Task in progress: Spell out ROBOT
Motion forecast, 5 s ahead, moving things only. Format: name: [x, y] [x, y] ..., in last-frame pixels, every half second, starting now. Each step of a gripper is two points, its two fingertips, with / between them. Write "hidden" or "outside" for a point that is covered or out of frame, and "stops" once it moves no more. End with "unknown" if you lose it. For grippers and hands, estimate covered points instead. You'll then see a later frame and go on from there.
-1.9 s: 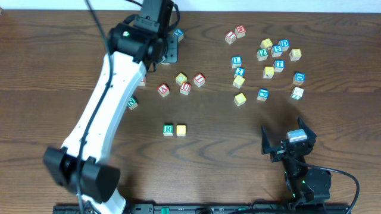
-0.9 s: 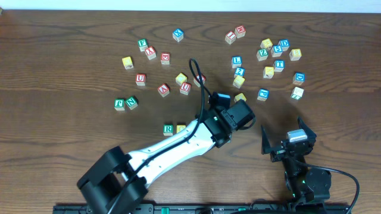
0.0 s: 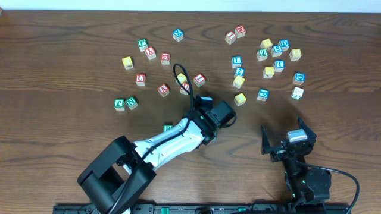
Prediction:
robot's left gripper: [196, 127]/[203, 127] [196, 130]/[203, 131] [192, 129]/[199, 130] [187, 126]/[194, 126] [187, 126]/[194, 126] [187, 127]/[193, 127] [187, 127]/[194, 127] [188, 129]/[195, 129] [189, 132]/[196, 132] [188, 130]/[194, 130] [185, 131]/[195, 131]

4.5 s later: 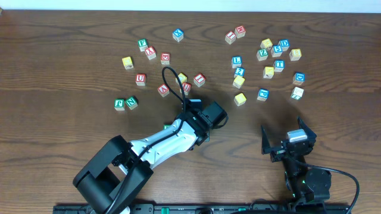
robot's left gripper: [188, 130]/[194, 130] [185, 131]/[195, 131] [185, 131]/[195, 131] [186, 129]/[196, 129] [179, 113]/[196, 115] [93, 104]/[112, 98] [105, 98]/[123, 98] [98, 98]/[126, 97] stops
robot's right gripper: [263, 127]/[295, 118] [263, 127]/[295, 118] [263, 127]/[295, 118] [263, 127]/[295, 118] [263, 127]/[295, 118] [263, 126]/[296, 118] [263, 125]/[296, 116] [270, 120]/[308, 106] [258, 85]/[290, 73] [252, 76]/[281, 73] [232, 94]/[253, 90]

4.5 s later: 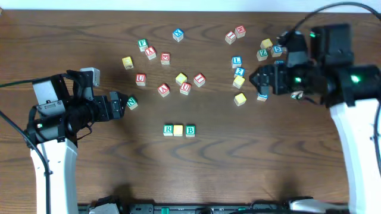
yellow O block: [240, 99] [240, 99] [240, 99] [240, 99] hidden hidden hidden [235, 101] [230, 100] hidden hidden
robot's right gripper: [252, 76]/[281, 73] [232, 94]/[253, 90] [232, 100]/[253, 95] [234, 103]/[252, 98] [226, 104]/[242, 96] [230, 107]/[242, 100] [231, 107]/[241, 101] [233, 105]/[238, 102] [225, 100]/[230, 99] [205, 134]/[211, 132] [206, 127]/[212, 127]

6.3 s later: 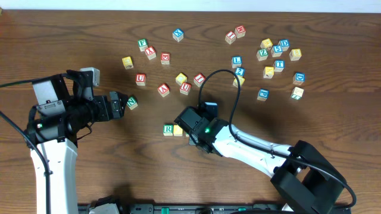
robot's right gripper: [202, 133]/[207, 133] [202, 131]/[208, 132] [205, 134]/[210, 135] [200, 131]/[206, 132] [200, 132]/[206, 132] [200, 132]/[205, 132] [199, 133]/[205, 132] [198, 133]/[207, 133] [197, 131]/[205, 131] [203, 117]/[211, 117] [248, 61]/[263, 63]

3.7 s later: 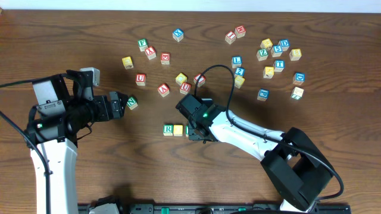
robot's right gripper: [198, 133]/[207, 133] [196, 126]/[205, 126] [201, 85]/[213, 85] [264, 61]/[281, 64] [288, 65]/[305, 70] [269, 63]/[284, 66] [275, 59]/[290, 62] [273, 60]/[286, 63] stops

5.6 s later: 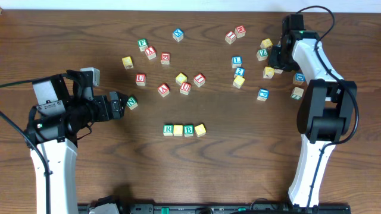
robot's right gripper: [278, 66]/[282, 67] [295, 52]/[301, 54] [258, 73]/[264, 73] [230, 105]/[235, 104] [223, 125]/[227, 125] [213, 128]/[218, 128] [210, 130]/[214, 129] stops

